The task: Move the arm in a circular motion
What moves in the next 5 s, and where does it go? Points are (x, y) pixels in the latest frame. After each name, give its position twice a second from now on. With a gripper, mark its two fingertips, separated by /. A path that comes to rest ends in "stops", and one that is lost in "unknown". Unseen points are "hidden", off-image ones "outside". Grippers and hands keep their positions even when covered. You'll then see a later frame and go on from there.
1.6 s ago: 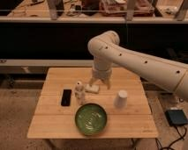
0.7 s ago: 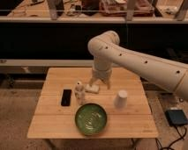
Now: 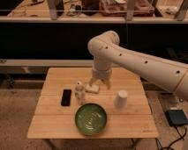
robot's right gripper: (108, 87)/(91, 85) (106, 85)/(89, 82) (109, 71)/(94, 68) (125, 66)/(109, 63) (151, 76)/(134, 70) (147, 91)/(128, 82) (121, 103)/(102, 96) (100, 91)/(84, 87) (103, 74)/(88, 71) (130, 68)/(115, 64) (153, 86)/(137, 77)

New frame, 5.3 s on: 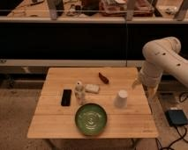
robot's right gripper: (150, 97)/(133, 87) (117, 99)/(99, 92) (99, 88)/(83, 85) (108, 74)/(93, 71) (136, 73)/(121, 68) (154, 87)/(138, 78) (127, 101)/(109, 94) (100, 96)/(82, 93) (107, 77)/(92, 75) (132, 75)/(117, 70) (151, 85)/(135, 77)

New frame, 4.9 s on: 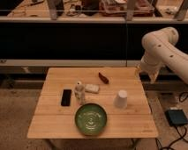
robot's right gripper: (152, 82)/(136, 74) (132, 97)/(114, 90) (99, 95)/(81, 94) (107, 73)/(92, 71) (132, 72)/(118, 66) (150, 83)/(134, 75) (130, 97)/(112, 90) (105, 95)/(88, 92) (107, 78)/(91, 75) (128, 77)/(113, 72) (146, 88)/(130, 79)

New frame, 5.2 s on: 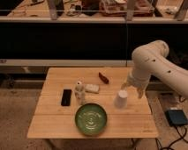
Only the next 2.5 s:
robot's right gripper: (140, 96)/(122, 88) (117, 104)/(98, 99) (101, 85)/(85, 80) (110, 71)/(96, 66) (140, 76)/(126, 69) (134, 94)/(117, 88)

